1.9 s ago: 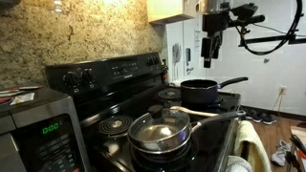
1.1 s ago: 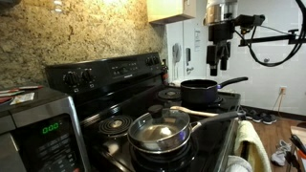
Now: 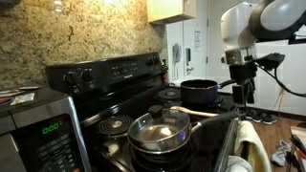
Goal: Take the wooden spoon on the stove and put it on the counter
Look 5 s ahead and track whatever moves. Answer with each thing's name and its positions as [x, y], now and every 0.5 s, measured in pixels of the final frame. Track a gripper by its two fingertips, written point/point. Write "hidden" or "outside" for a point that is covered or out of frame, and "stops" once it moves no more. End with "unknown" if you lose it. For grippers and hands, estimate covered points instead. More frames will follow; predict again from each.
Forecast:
wooden slotted spoon: [196, 112] [196, 112] [196, 112] [196, 112] [196, 112] [196, 112] [197, 109] [199, 100] [198, 84] [191, 75] [182, 77]
gripper: [251, 103]/[243, 112] [245, 106]/[241, 113] [246, 109]/[246, 117] [246, 113]/[245, 121] [238, 115]/[237, 123] [236, 117]/[234, 124] [235, 119]/[234, 122] [234, 109]/[233, 111] [233, 89]/[231, 91] [227, 81]/[225, 83] [225, 83]/[226, 84]

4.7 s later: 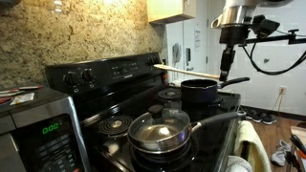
wooden slotted spoon: [185, 72] [179, 82] [172, 91] [166, 102] [164, 126] [162, 147] [162, 158] [162, 168] [160, 166] hidden hidden
gripper: [224, 80]/[223, 82] [228, 84]/[231, 85] [227, 85]/[232, 87] [224, 95]/[233, 97] [223, 102]/[233, 104] [217, 110]/[229, 113] [189, 124]/[200, 128] [176, 143]/[187, 148] [173, 139]/[183, 143] [163, 156]/[174, 161] outside

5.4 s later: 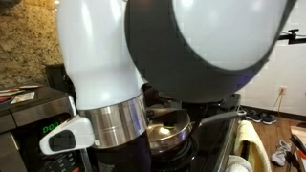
gripper: outside outside outside outside outside outside outside outside outside [155, 170]/outside [166, 122]/[184, 134]

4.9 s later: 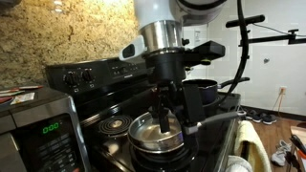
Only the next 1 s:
gripper: [167, 132]/[189, 146] [167, 102]/[176, 106] [175, 83]/[185, 85]

